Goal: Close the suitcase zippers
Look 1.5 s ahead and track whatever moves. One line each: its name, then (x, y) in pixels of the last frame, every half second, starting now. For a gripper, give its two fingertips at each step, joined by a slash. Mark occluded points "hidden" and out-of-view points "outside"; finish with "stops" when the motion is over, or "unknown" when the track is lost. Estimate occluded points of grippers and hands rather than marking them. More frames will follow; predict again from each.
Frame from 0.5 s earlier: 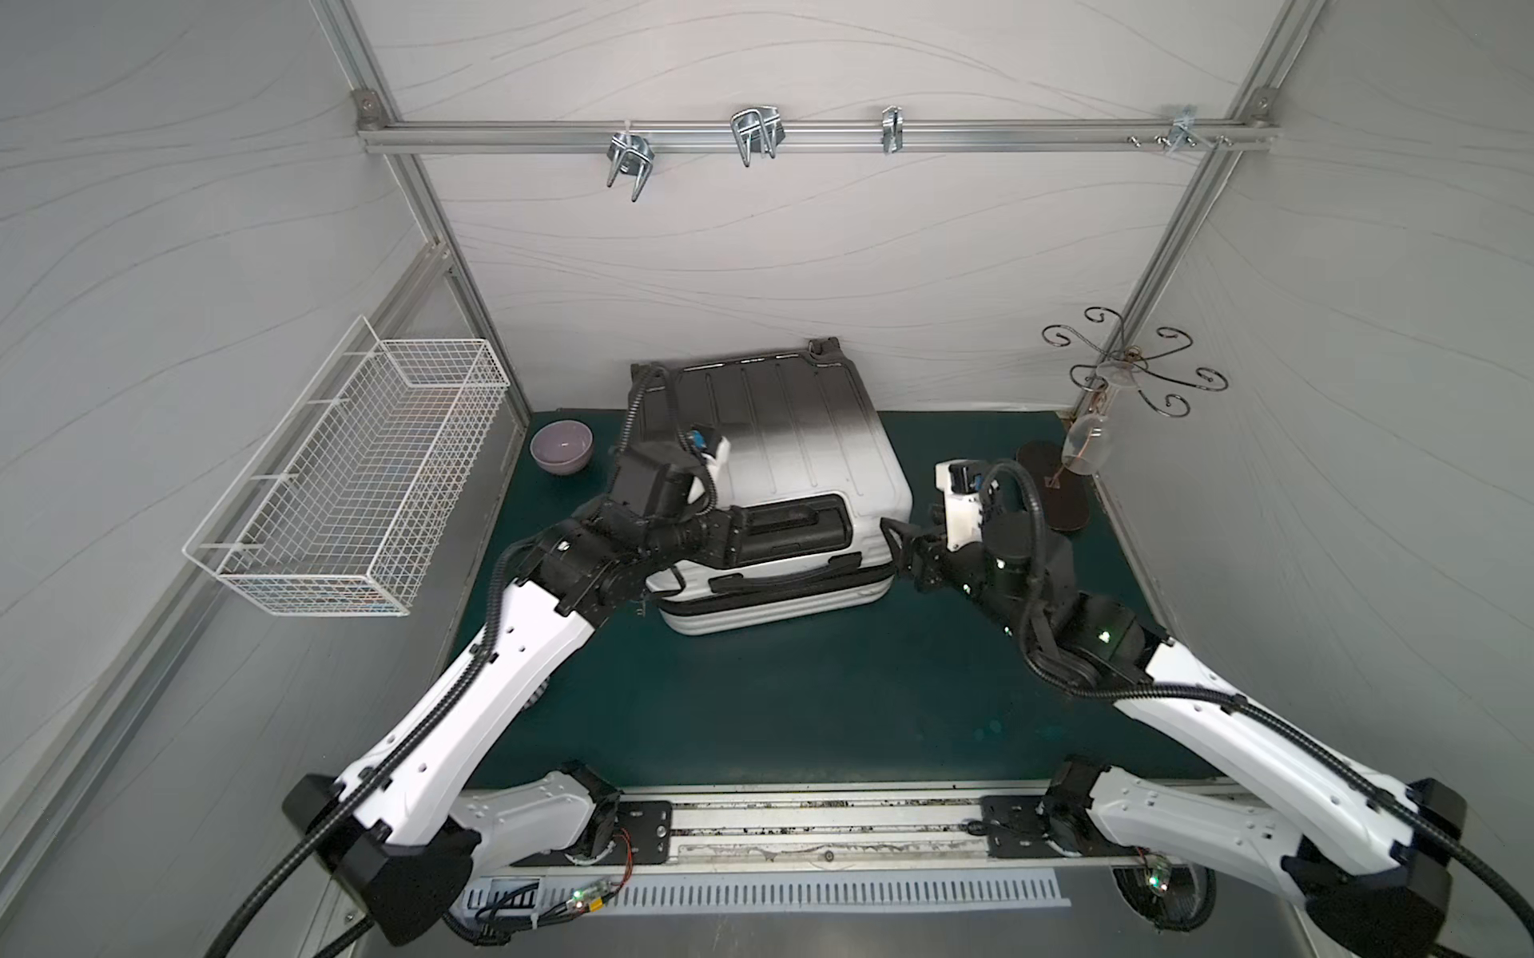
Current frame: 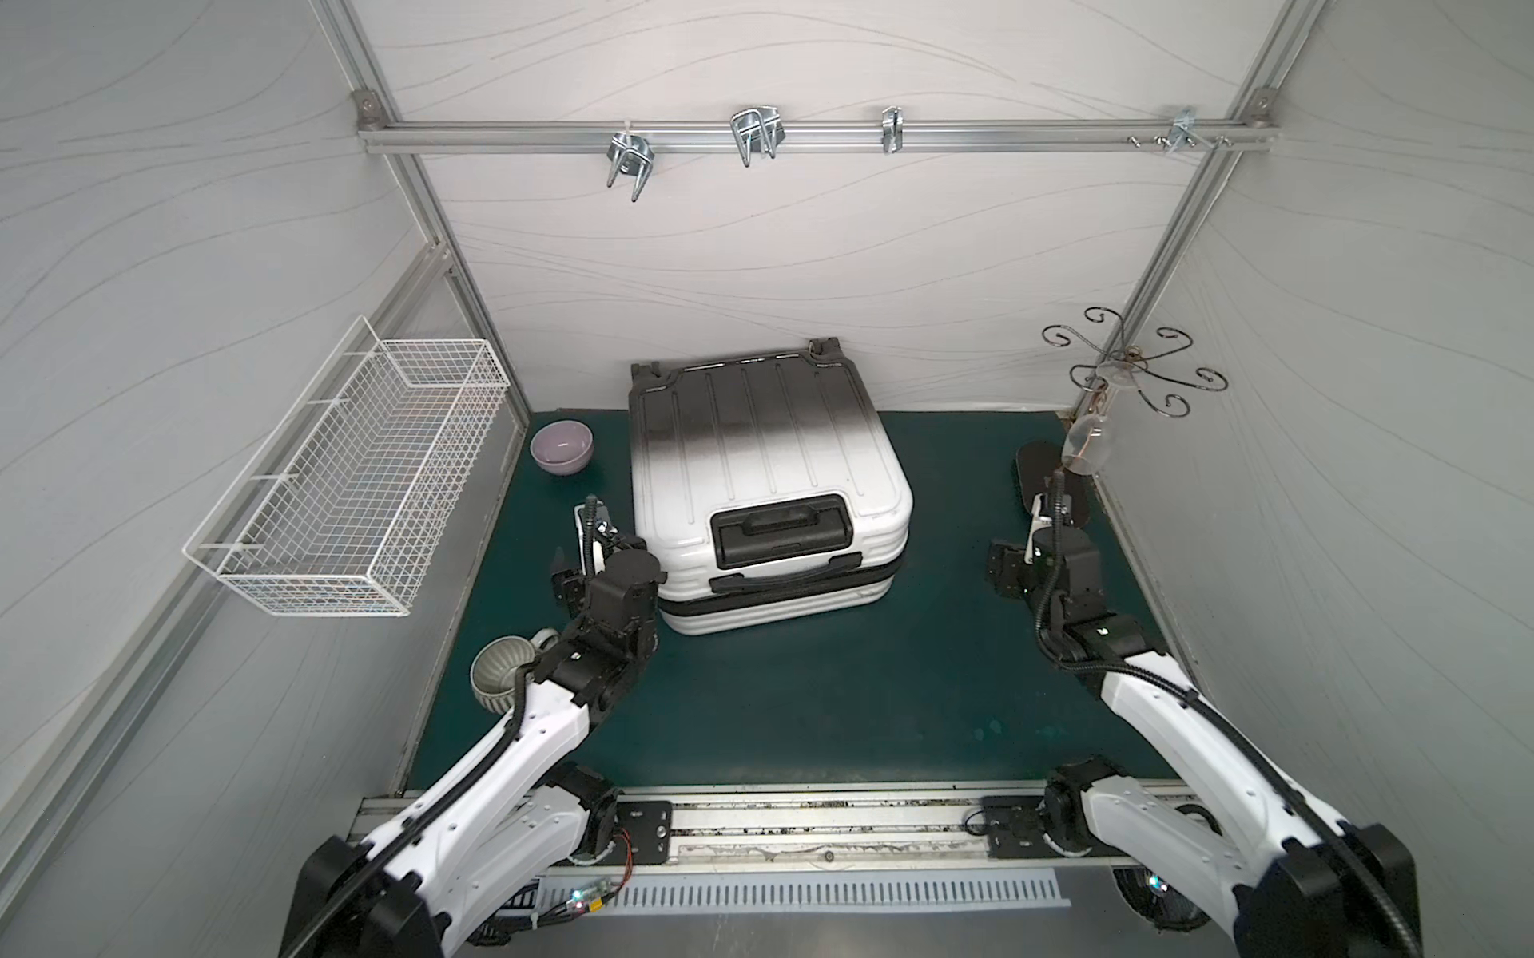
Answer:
left gripper: (652, 644)/(649, 625) (639, 619)/(638, 597) (641, 604)/(638, 577) (642, 594)/(638, 563)

